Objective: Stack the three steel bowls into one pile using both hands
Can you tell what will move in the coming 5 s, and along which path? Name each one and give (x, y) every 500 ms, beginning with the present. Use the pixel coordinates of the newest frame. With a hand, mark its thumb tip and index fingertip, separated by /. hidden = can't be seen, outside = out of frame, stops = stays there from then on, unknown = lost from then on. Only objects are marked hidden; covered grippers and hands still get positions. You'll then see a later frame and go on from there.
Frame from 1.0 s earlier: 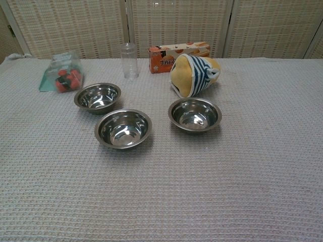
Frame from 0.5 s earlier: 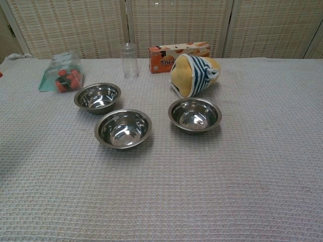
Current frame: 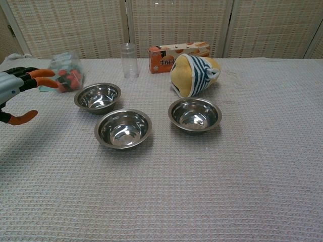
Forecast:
steel bowl: (98, 98) (98, 98) (98, 99) (99, 100) (114, 93) (125, 120) (123, 127) (122, 130) stops
steel bowl: (195, 115) (195, 115) (195, 115) (195, 115) (195, 115) (195, 115) (195, 115) (195, 115) (195, 115) (192, 113) (171, 104)
left robot hand: (37, 111)/(58, 86) (71, 111)/(86, 97) (83, 112)/(92, 104) (84, 103)/(86, 102) (95, 96)/(98, 95) (102, 123)/(111, 116) (83, 133)/(109, 95) (52, 136)/(81, 95) outside outside outside
right robot hand: outside outside outside outside outside outside outside outside (251, 135)/(230, 106) (206, 134)/(198, 121) (182, 123)/(179, 117)

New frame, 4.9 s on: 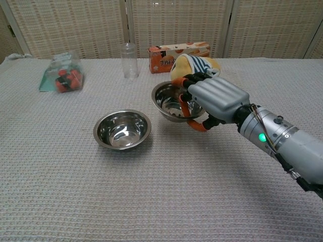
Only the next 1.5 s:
steel bowl: (122, 130) (122, 131) (124, 132) (127, 134)
steel bowl: (179, 101) (142, 116) (123, 128) (127, 133)
right robot hand: (188, 121)/(188, 116) (156, 132)/(145, 119) (179, 134)/(157, 99) (242, 125)/(214, 66)

